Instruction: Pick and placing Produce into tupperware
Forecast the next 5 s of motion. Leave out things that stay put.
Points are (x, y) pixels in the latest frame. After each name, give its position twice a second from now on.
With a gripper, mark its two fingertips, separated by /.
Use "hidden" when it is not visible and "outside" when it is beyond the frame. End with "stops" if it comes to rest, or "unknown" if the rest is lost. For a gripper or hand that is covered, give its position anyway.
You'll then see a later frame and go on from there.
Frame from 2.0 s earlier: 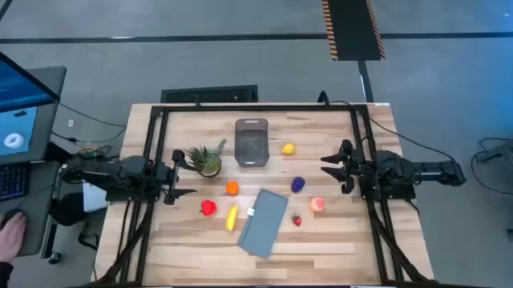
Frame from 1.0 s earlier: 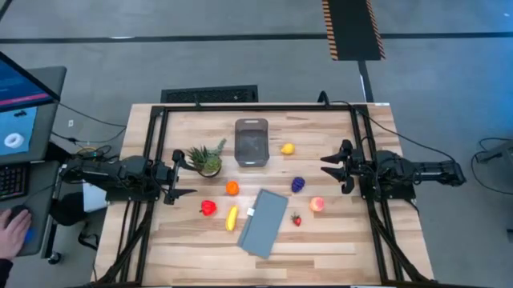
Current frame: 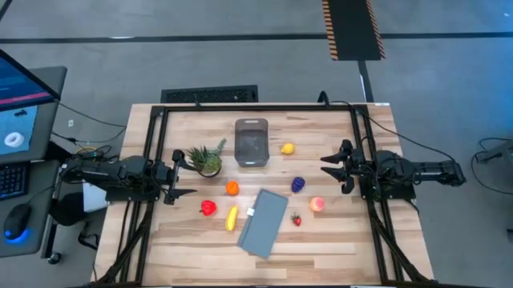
robot's left gripper: (201, 172)/(198, 190) (201, 172)/(198, 190) (201, 171)/(198, 190) (199, 167)/(192, 179) (197, 157)/(192, 169) (197, 153)/(195, 162) (197, 152)/(195, 159) (198, 156)/(195, 164) stops
robot's right gripper: (321, 168)/(321, 159) (321, 168)/(321, 158) (321, 168)/(321, 158) (322, 163)/(322, 154) (334, 153)/(331, 146) (337, 151)/(332, 146) (336, 152)/(331, 147) (335, 152)/(330, 148) (330, 159)/(326, 154) stops

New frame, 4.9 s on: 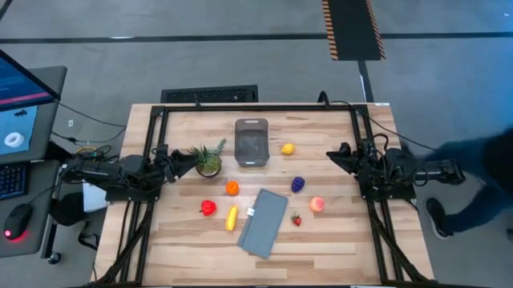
robot's left gripper: (199, 156)/(198, 162) (200, 159)/(198, 163) (194, 150)/(190, 158) (193, 148)/(188, 156) (193, 150)/(188, 158) (194, 149)/(189, 158) (210, 160)/(207, 171) (216, 167)/(213, 177) (216, 172)/(212, 180) (216, 173)/(213, 180) (222, 187)/(219, 195)

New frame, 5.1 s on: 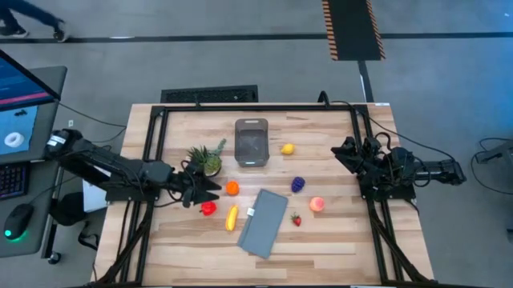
robot's left gripper: (222, 188)/(220, 196) (222, 188)/(220, 196) (221, 187)/(221, 196) (221, 185)/(221, 195) (219, 191)/(219, 201) (217, 201)/(217, 209) (209, 197)/(212, 209) (206, 198)/(209, 212) (204, 199)/(207, 213) (202, 197)/(207, 213) (203, 192)/(208, 211)

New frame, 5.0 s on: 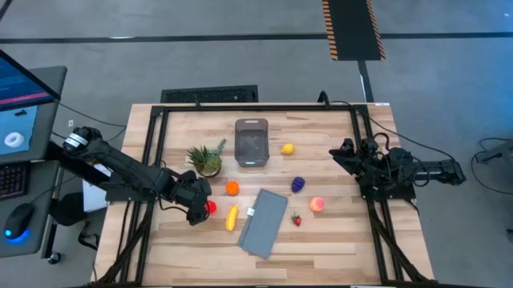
robot's left gripper: (203, 192)/(208, 210) (205, 196)/(209, 215) (208, 198)/(211, 216) (207, 194)/(211, 212) (207, 194)/(210, 212) (207, 195)/(209, 213) (207, 197)/(209, 212) (207, 198)/(209, 211) (209, 198)/(211, 212) (213, 198)/(215, 212) (217, 193)/(220, 207)

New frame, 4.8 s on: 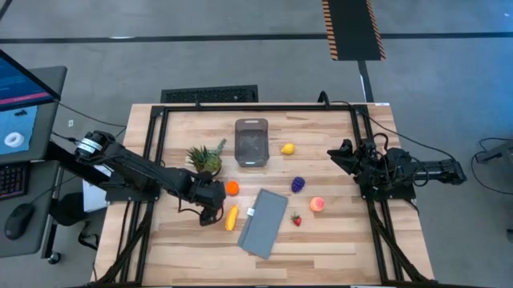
red bell pepper: hidden (223, 198) (228, 188) (232, 175) (237, 159) (240, 146) (243, 137) (248, 137) (248, 134) (250, 136) (253, 139)
robot's left gripper: (215, 195)/(218, 209) (220, 190)/(223, 204) (227, 177)/(230, 192) (230, 166)/(233, 180) (236, 151)/(239, 165) (239, 136)/(244, 150) (239, 130)/(245, 142) (246, 131)/(252, 142) (244, 126)/(250, 138) (248, 133)/(253, 144) (249, 132)/(254, 143)

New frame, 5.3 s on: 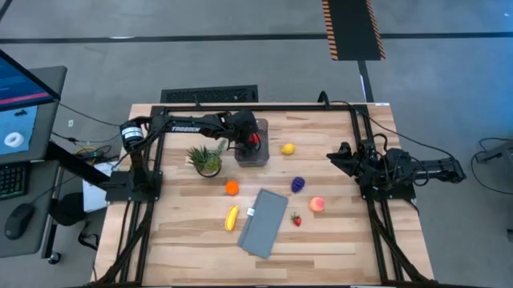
red bell pepper: (253, 139) (255, 142) (256, 146) (256, 148) (257, 148) stops
robot's left gripper: (250, 134)/(255, 145) (252, 137)/(257, 147) (252, 141)/(256, 152) (254, 144)/(258, 155) (254, 143)/(259, 155) (256, 138)/(260, 150) (259, 132)/(262, 144) (256, 131)/(259, 143) (236, 140)/(241, 154) (216, 138)/(223, 153) (211, 148)/(219, 162)
robot's right gripper: (331, 161)/(327, 155) (331, 161)/(327, 155) (331, 161)/(326, 155) (331, 161)/(326, 155) (331, 161)/(326, 155) (331, 161)/(326, 156) (331, 163)/(326, 157) (331, 163)/(326, 157) (329, 164)/(324, 159) (326, 163)/(323, 159) (316, 164)/(317, 159)

